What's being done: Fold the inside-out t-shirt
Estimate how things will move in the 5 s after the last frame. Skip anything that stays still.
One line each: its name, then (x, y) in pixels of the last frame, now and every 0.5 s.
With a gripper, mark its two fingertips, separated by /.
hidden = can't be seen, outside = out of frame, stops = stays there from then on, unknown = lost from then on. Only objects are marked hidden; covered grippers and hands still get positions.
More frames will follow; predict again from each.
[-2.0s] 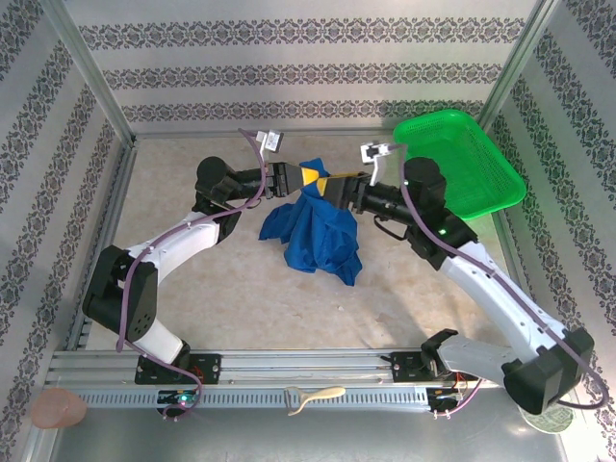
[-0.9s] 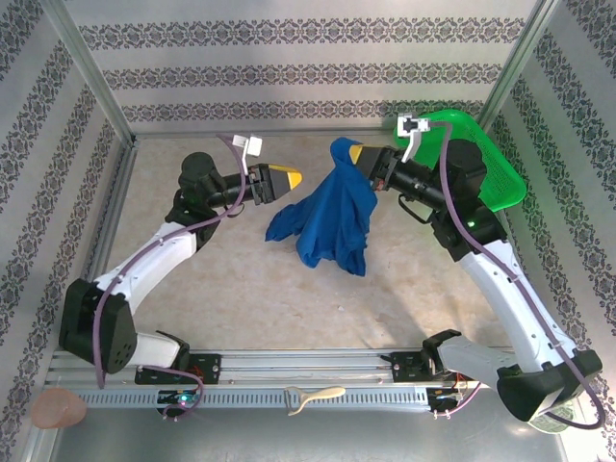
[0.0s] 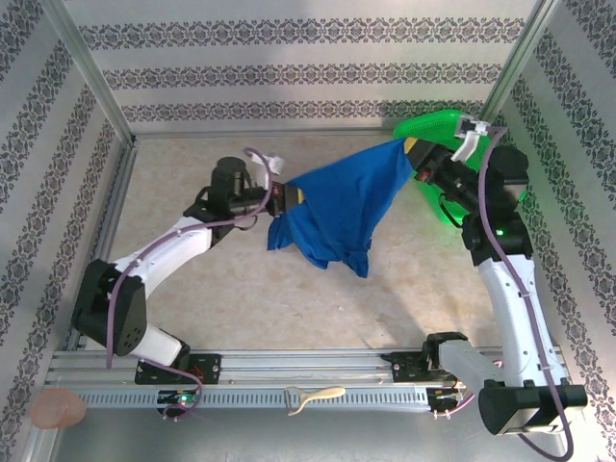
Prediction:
blue t-shirt: (342, 202) (324, 189) (341, 164) (321, 218) (321, 218) (321, 217) (325, 213) (314, 197) (298, 191) (310, 215) (312, 224)
robot's left gripper: (305, 194)/(305, 194) (296, 159)/(296, 159) (293, 131)/(293, 131) (267, 156)/(277, 148) (262, 229)/(276, 224) (255, 238)/(271, 232) (288, 248)/(304, 244) (280, 154)/(280, 154) (270, 184)/(287, 178) (286, 237)/(299, 234) (285, 270)/(288, 270)
robot's right gripper: (405, 141)/(405, 141) (406, 136)/(406, 137) (424, 62)/(424, 62) (339, 124)/(359, 130) (311, 237)/(332, 228) (329, 241)/(330, 241) (329, 213)/(330, 213) (360, 180)/(360, 180) (342, 202)/(342, 202) (345, 218)/(345, 218) (347, 236)/(366, 240)

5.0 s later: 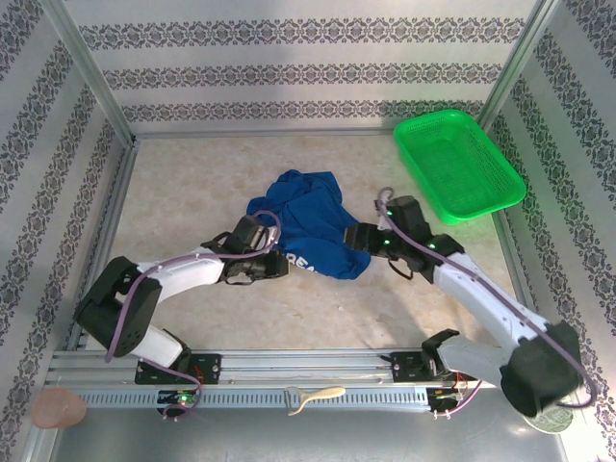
blue t-shirt: (312, 224) (316, 226) (311, 226) (312, 235) (315, 238) (316, 239) (320, 240) (321, 251) (319, 249) (315, 241) (314, 240)
robot's left gripper: (286, 269)/(288, 269) (285, 236)/(305, 234) (290, 270)/(290, 270) (275, 256)/(293, 256) (299, 232)/(318, 236) (329, 219)/(329, 219) (323, 221)/(323, 221) (324, 223)/(324, 223) (303, 215)/(303, 215) (290, 208)/(298, 205) (297, 191)/(305, 196)
robot's right gripper: (348, 236)/(367, 240) (323, 232)/(340, 230) (341, 200)/(341, 200) (341, 208)/(341, 208) (339, 205)/(340, 205) (341, 206)/(341, 206) (346, 206)/(362, 213) (335, 222)/(354, 220) (336, 221)/(337, 221) (323, 207)/(323, 207) (322, 199)/(322, 199)

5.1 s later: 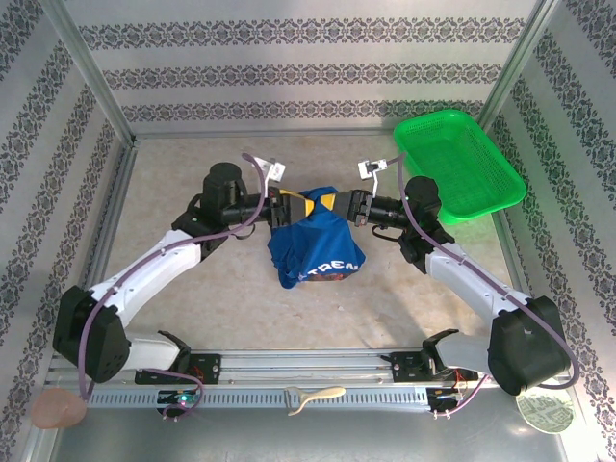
blue t-shirt: (314, 240) (317, 240) (319, 239) (320, 235) (321, 233) (320, 235) (322, 237) (322, 236) (322, 231) stops
robot's left gripper: (304, 199)/(312, 204) (318, 201)/(318, 201) (325, 169)/(325, 169) (322, 171)/(322, 171) (301, 163)/(300, 157) (296, 195)/(304, 196) (307, 231)/(324, 240) (310, 192)/(312, 192) (323, 165)/(323, 165) stops
robot's right gripper: (322, 199)/(323, 199) (330, 198)/(332, 198) (346, 211)/(356, 217) (329, 194)/(346, 191) (338, 193)/(339, 193) (333, 193)/(333, 193) (336, 194)/(337, 194) (341, 201)/(341, 201) (350, 195)/(358, 200) (347, 184)/(365, 182) (337, 183)/(338, 183)

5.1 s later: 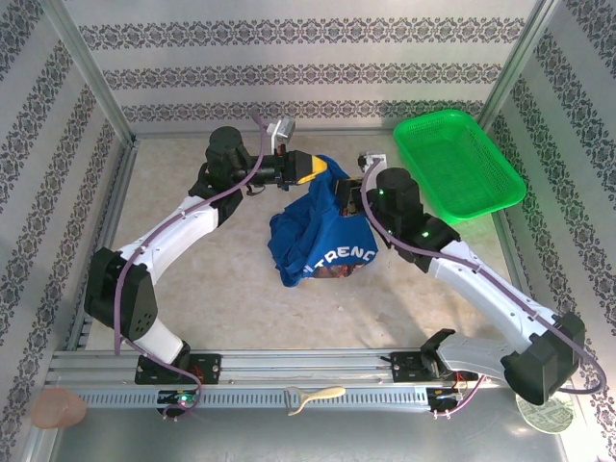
robot's left gripper: (324, 166)/(324, 166) (300, 164)/(303, 156) (295, 175)/(299, 166) (327, 191)/(330, 186) (313, 166)/(313, 166) (312, 169)/(312, 169) (313, 171)/(313, 171) (313, 172)/(313, 172) (310, 169)/(310, 169) stops
robot's right gripper: (339, 181)/(340, 181) (322, 179)/(322, 179) (334, 185)/(334, 185) (335, 186)/(335, 186) (355, 206)/(363, 207) (343, 198)/(363, 192) (326, 189)/(348, 180) (330, 187)/(354, 177) (353, 161)/(354, 160) (324, 192)/(347, 178) (332, 170)/(333, 169)

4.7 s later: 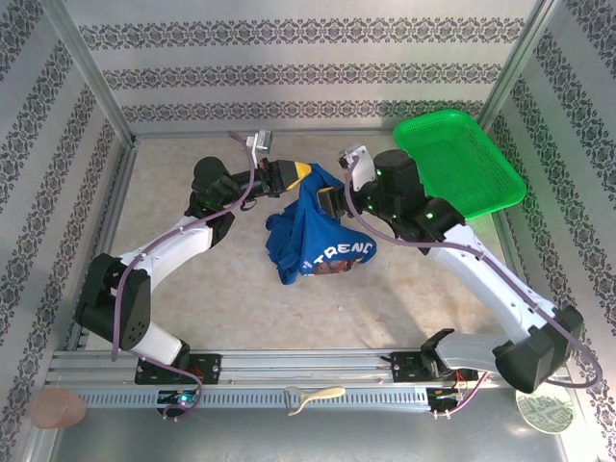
blue t-shirt: (316, 227) (317, 225) (322, 246) (323, 246) (323, 244) (321, 241) (320, 237) (320, 236) (320, 235) (322, 238) (323, 240)
robot's left gripper: (309, 168)/(309, 168) (306, 167)/(306, 167) (288, 170)/(292, 167) (329, 231)/(343, 239) (331, 218)/(333, 218) (304, 196)/(304, 196) (320, 192)/(320, 192) (321, 189)/(321, 189) (321, 188)/(321, 188) (306, 186)/(307, 182) (299, 182)/(306, 181)
robot's right gripper: (322, 191)/(345, 177) (337, 169)/(337, 169) (335, 187)/(335, 187) (339, 187)/(340, 187) (340, 186)/(341, 186) (351, 189)/(351, 189) (357, 187)/(372, 185) (343, 212)/(359, 219) (339, 193)/(350, 201) (345, 186)/(345, 186) (339, 192)/(339, 192)

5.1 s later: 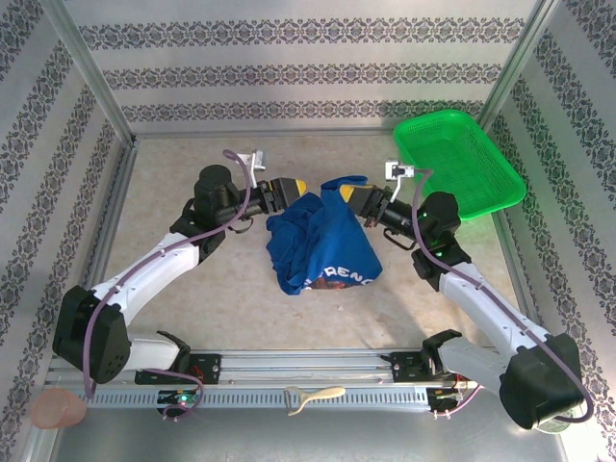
blue t-shirt: (322, 240) (329, 224) (332, 224) (329, 189) (325, 151) (338, 190) (341, 204) (338, 203) (334, 203) (323, 209) (310, 216)
robot's left gripper: (295, 187)/(304, 185) (257, 232)/(276, 227) (266, 237)/(285, 234) (272, 177)/(272, 177) (193, 89)/(193, 89) (176, 125)/(186, 113) (261, 195)/(280, 190) (333, 154)/(354, 161) (297, 171)/(320, 182) (329, 154)/(337, 156) (268, 206)/(269, 206)
robot's right gripper: (342, 188)/(342, 188) (356, 160)/(357, 160) (359, 164)/(359, 164) (402, 129)/(403, 129) (447, 91)/(447, 91) (426, 89)/(426, 89) (385, 93)/(385, 93) (337, 107)/(338, 107) (331, 109)/(332, 109) (309, 119)/(321, 119) (350, 191)/(370, 196)

